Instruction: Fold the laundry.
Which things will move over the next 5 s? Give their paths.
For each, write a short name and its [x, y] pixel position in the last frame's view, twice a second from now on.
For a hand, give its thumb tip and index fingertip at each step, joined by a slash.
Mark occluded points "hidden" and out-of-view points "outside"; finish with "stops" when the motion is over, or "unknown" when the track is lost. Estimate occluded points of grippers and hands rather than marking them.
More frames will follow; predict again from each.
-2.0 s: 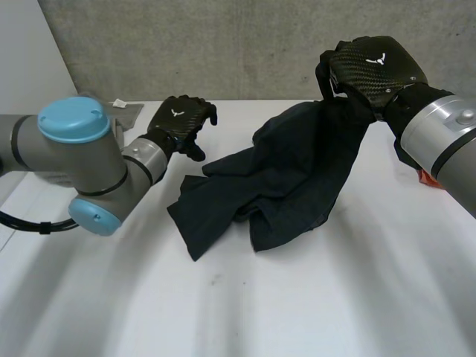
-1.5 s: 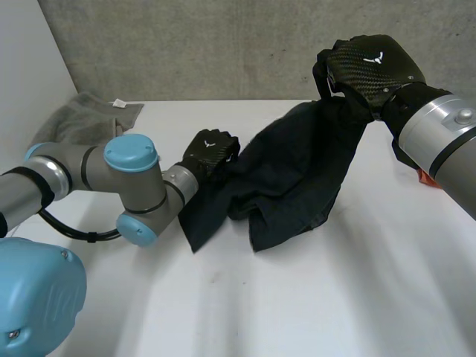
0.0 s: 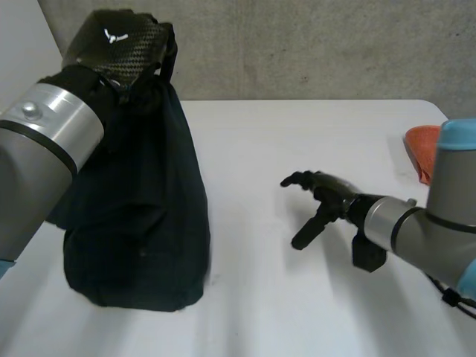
dark navy shorts: [134, 202] [155, 196] [177, 199] [182, 205] [182, 199] [199, 184] [222, 225] [223, 230] [223, 228] stops
left robot hand: [153, 100]/[165, 82] [156, 88]/[169, 72] [165, 93]/[179, 76] [184, 106]/[198, 89] [189, 112]/[205, 93] [174, 80]/[191, 60] [160, 198]/[181, 131] [152, 184]/[170, 114] [153, 193]/[172, 123] [154, 202]/[173, 132] [154, 208]/[173, 137]
right robot hand: [296, 245]/[282, 184] [255, 258]/[248, 195] [254, 286]/[245, 222] [216, 284]/[218, 219] [205, 249]/[202, 222] [309, 130]/[307, 85] [304, 263]/[276, 196] [280, 255]/[268, 221] [261, 254]/[257, 209] [242, 254]/[247, 198] [230, 246]/[234, 208]

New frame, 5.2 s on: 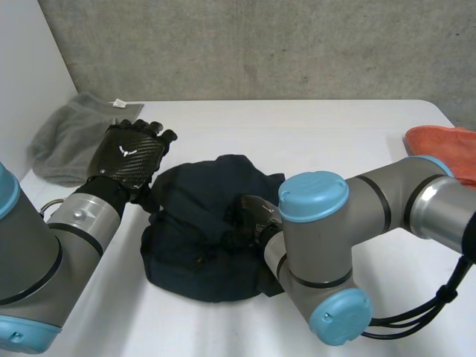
dark navy shorts: [217, 229] [305, 184] [319, 181] [319, 184] [309, 159] [250, 184] [236, 209] [238, 213] [239, 210] [233, 162] [228, 114]
left robot hand: [153, 210]/[173, 138] [152, 202]/[171, 129] [214, 208]/[235, 138] [275, 213]/[292, 172] [250, 144]/[262, 121] [181, 122]/[190, 101] [196, 195]/[216, 145] [236, 253]/[251, 209] [247, 251]/[255, 222] outside outside
right robot hand: [226, 241]/[228, 217] [347, 134]/[341, 118] [390, 149]/[377, 106] [398, 190]/[383, 153] [421, 147]/[407, 128] [367, 149]/[352, 134] [332, 194]/[316, 175] [328, 218]/[311, 195] [330, 221]/[314, 197] outside outside

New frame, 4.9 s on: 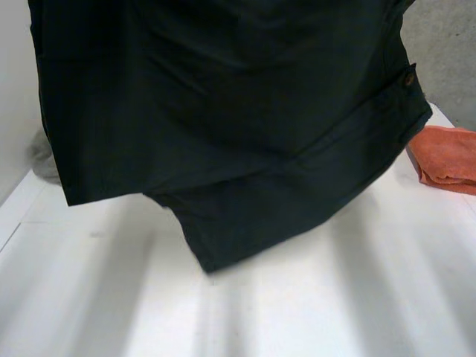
dark navy shorts: [225, 100] [239, 168] [249, 204] [250, 203] [251, 203] [252, 207] [258, 227] [263, 251] stops
left robot hand: outside [173, 85]/[177, 10] [173, 136]/[181, 65] [174, 240]/[187, 174] [175, 316]/[191, 262] [171, 291]/[183, 267] [157, 303]/[179, 267] [158, 253]/[183, 190] [186, 202]/[200, 171] [199, 192]/[210, 170] [191, 191]/[205, 159]
right robot hand: outside [315, 105]/[300, 37] [322, 131]/[303, 69] [340, 195]/[315, 146] [352, 244]/[325, 208] [348, 237]/[332, 216] [369, 259]/[350, 240] [385, 283]/[365, 262] [381, 275]/[362, 253] [377, 279]/[358, 257] [377, 277]/[358, 255]

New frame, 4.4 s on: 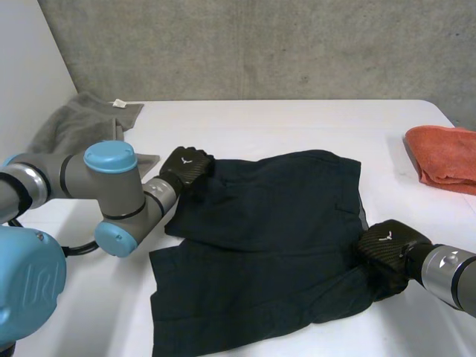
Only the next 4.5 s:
dark navy shorts: [263, 249] [263, 249] [263, 248] [263, 248] [263, 248] [263, 247] [266, 241] [274, 224] [274, 191] [274, 196]
left robot hand: [200, 193]/[210, 173] [193, 192]/[206, 161] [185, 191]/[202, 150] [171, 257]/[191, 200] [176, 354]/[199, 307] [178, 353]/[197, 317] [179, 321]/[195, 291] [190, 225]/[203, 201] [205, 160]/[215, 137] [199, 170]/[210, 120]
right robot hand: [377, 279]/[358, 257] [377, 278]/[358, 255] [377, 276]/[358, 253] [372, 267]/[353, 239] [370, 264]/[351, 236] [371, 263]/[352, 236] [375, 255]/[356, 230] [378, 233]/[360, 211] [356, 168]/[345, 143] [367, 198]/[349, 142]

